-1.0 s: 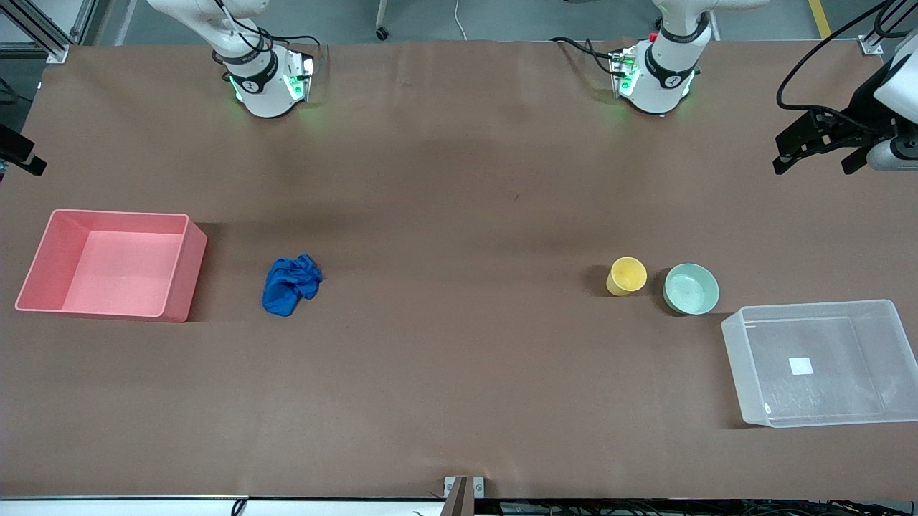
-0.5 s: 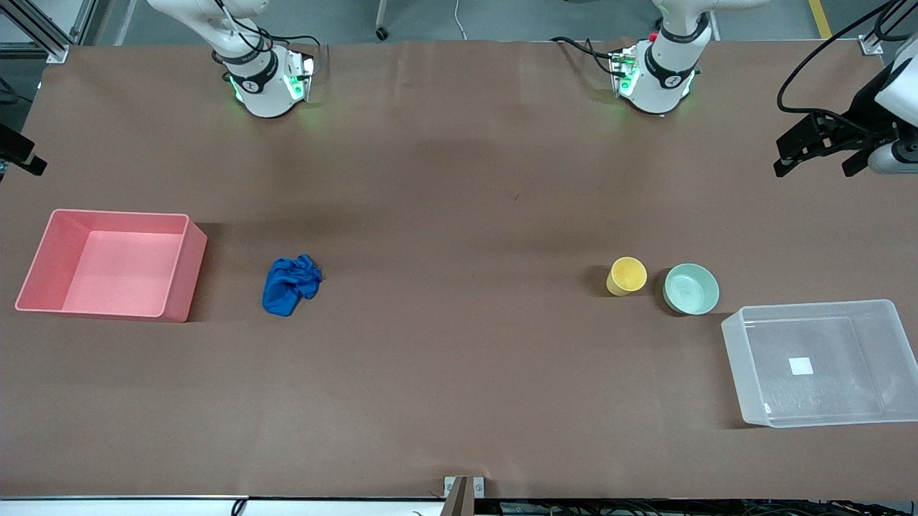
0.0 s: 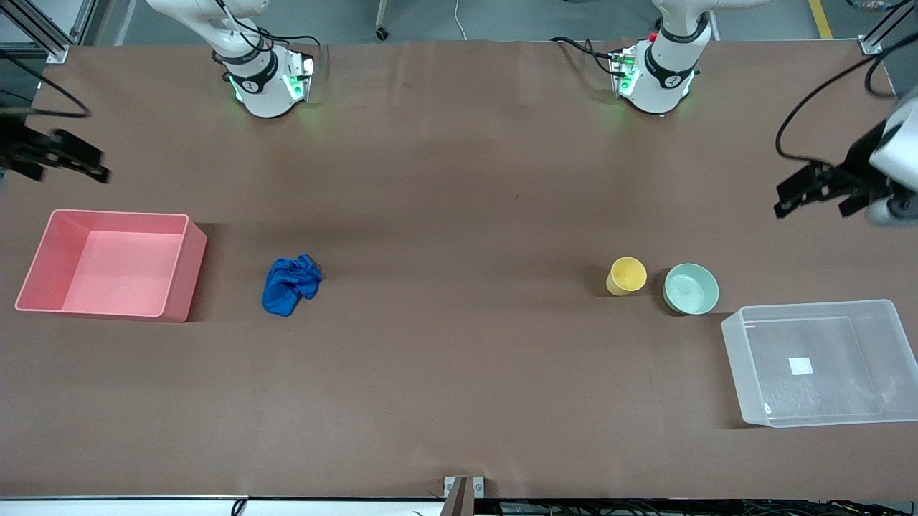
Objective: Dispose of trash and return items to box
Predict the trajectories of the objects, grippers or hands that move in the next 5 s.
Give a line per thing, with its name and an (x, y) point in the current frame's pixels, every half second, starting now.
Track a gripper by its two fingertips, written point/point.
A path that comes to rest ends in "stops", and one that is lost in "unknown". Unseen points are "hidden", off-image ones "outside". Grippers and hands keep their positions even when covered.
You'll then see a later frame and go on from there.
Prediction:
crumpled blue cloth: (291, 284) (291, 284) (291, 284) (287, 282) (278, 279) (270, 275) (243, 273) (200, 272) (158, 271) (138, 271) (138, 271)
pale green bowl: (691, 290) (691, 290) (691, 290) (692, 291) (694, 295) (695, 298) (713, 310) (744, 330) (776, 349) (787, 359) (782, 361)
robot's left gripper: (780, 211)/(839, 210) (744, 277)/(792, 274) (714, 294)/(756, 293) (700, 301)/(737, 299) (693, 302)/(724, 300) (708, 302)/(712, 302) (731, 301)/(733, 301) (812, 332)/(814, 332) (841, 363)/(843, 363) (809, 368)/(818, 368) (812, 359)/(856, 365)
robot's right gripper: (43, 175)/(104, 177) (194, 253)/(241, 250) (262, 279)/(301, 274) (266, 283)/(304, 277) (281, 288)/(297, 285) (279, 284)/(283, 284) (196, 259)/(200, 259) (79, 261)/(83, 260) (107, 270)/(113, 269) (96, 279)/(126, 275) (82, 264)/(130, 266)

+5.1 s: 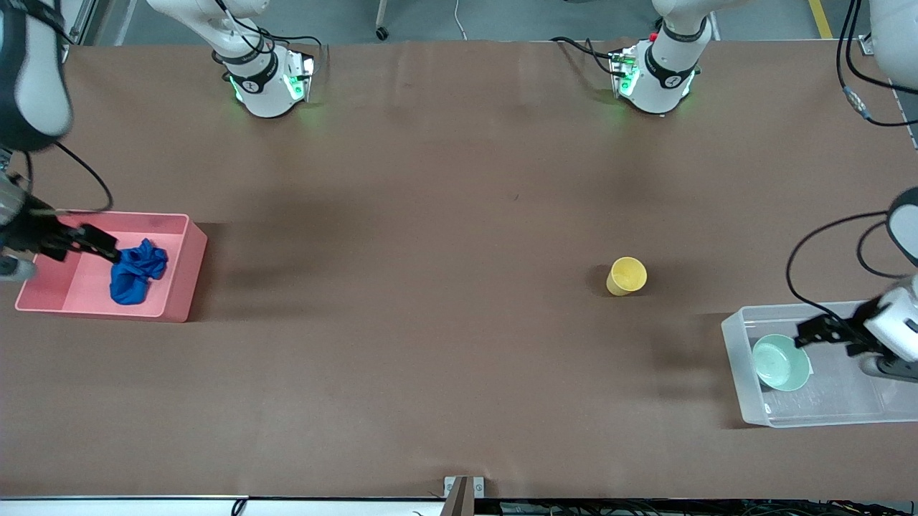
yellow cup: (627, 275) (627, 275) (627, 275) (627, 276) (640, 284) (731, 311) (792, 345) (796, 356) stops
robot's left gripper: (796, 343)/(844, 351) (688, 282)/(730, 289) (645, 264)/(683, 270) (631, 275)/(653, 279) (646, 290)/(647, 291) (755, 319)/(756, 319) (828, 355)/(829, 355) (808, 363)/(812, 364) (821, 363)/(859, 372) (814, 310)/(870, 324) (777, 217)/(840, 230)
robot's right gripper: (63, 255)/(114, 256) outside/(38, 200) outside/(43, 180) stops

